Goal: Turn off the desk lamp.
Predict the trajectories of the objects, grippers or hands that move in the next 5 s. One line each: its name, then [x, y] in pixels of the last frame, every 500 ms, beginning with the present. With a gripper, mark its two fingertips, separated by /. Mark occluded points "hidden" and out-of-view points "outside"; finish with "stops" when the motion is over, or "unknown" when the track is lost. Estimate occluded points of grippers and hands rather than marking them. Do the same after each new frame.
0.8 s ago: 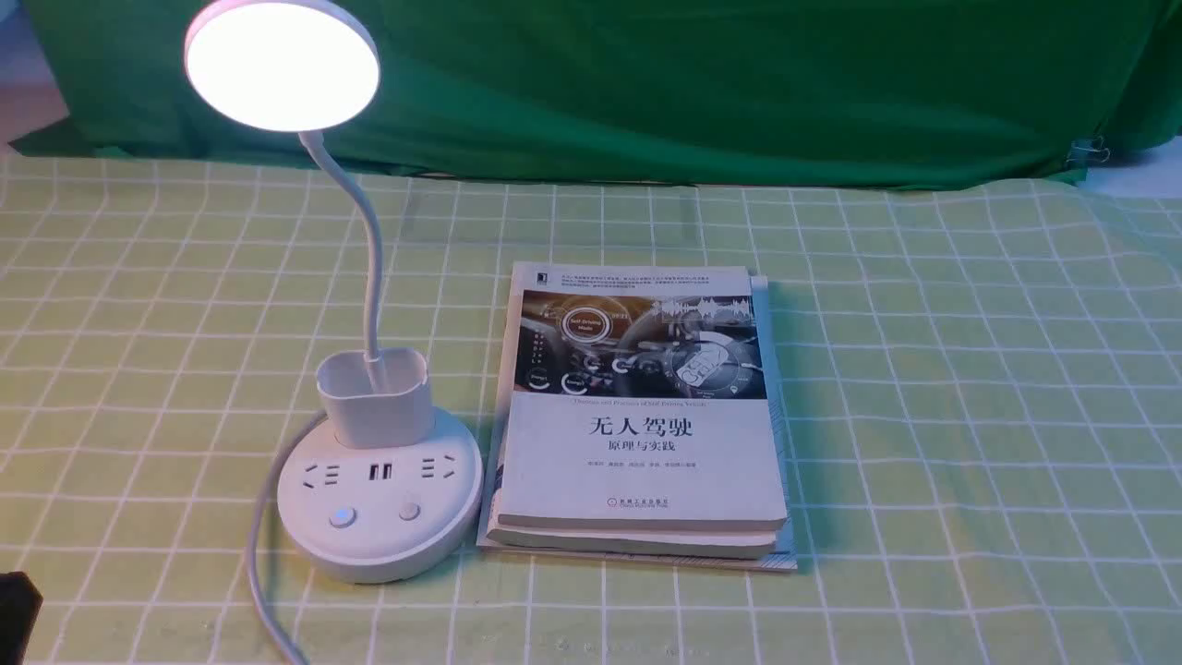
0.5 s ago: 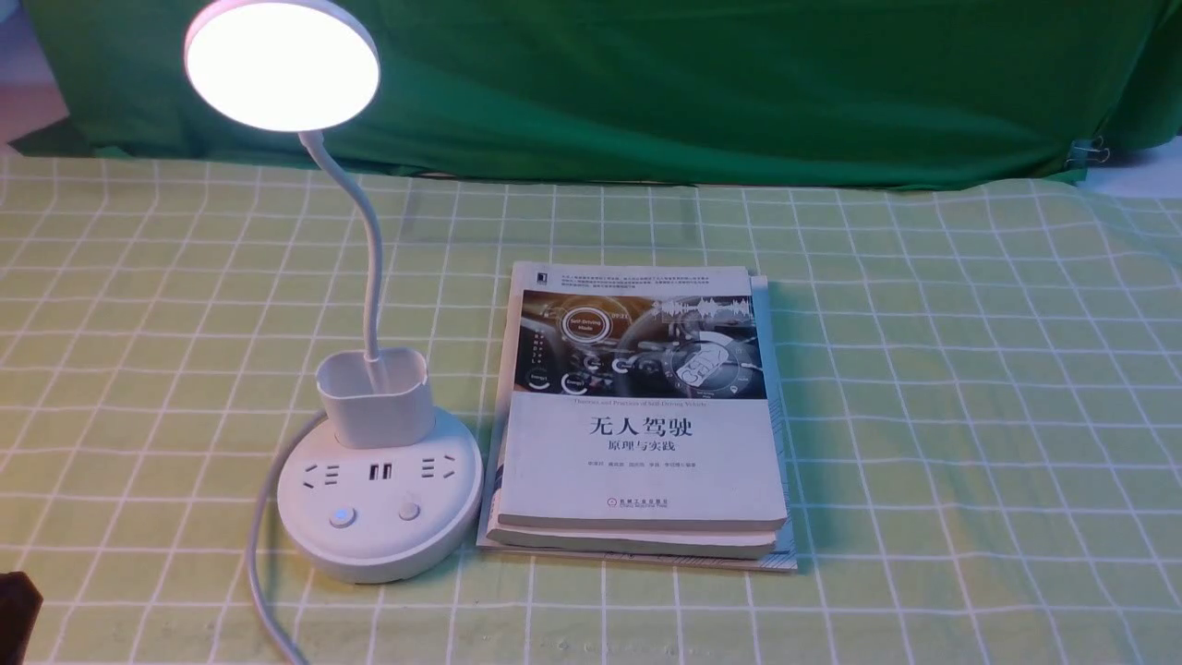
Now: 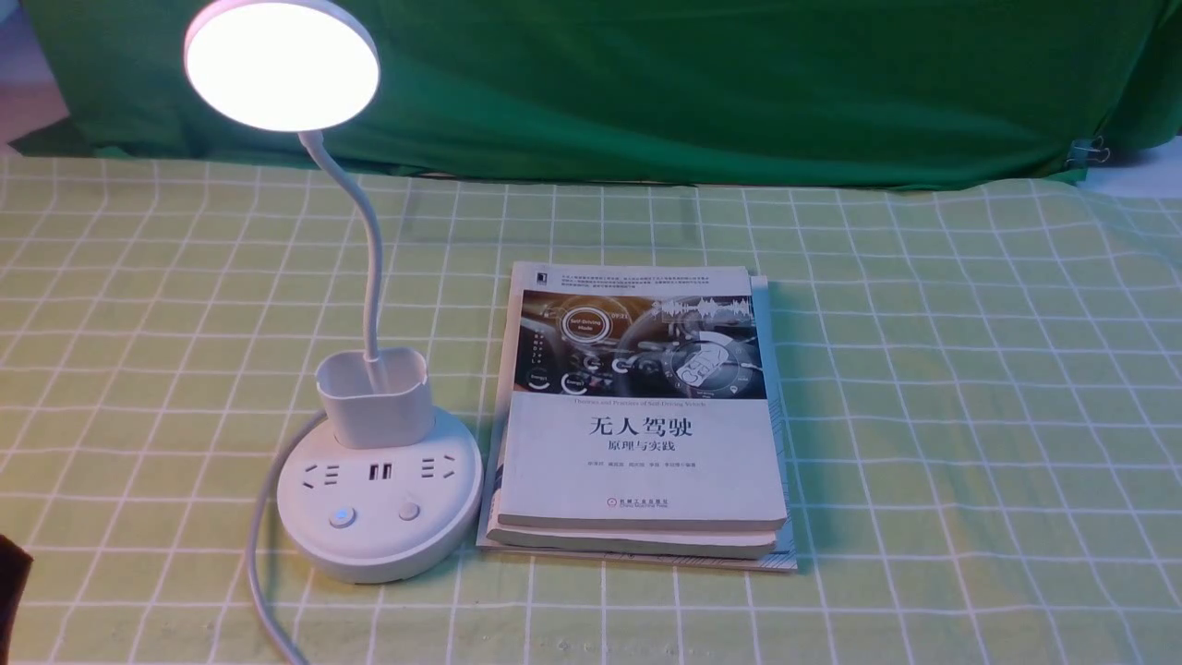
robot's left gripper: outside outside [190, 535]/[190, 535] [389, 508]/[389, 509] [416, 499]/[416, 499] [418, 520]/[418, 520] [410, 494]/[410, 494] [314, 514]/[314, 514] [203, 509]/[204, 509] [123, 478]/[124, 478] outside

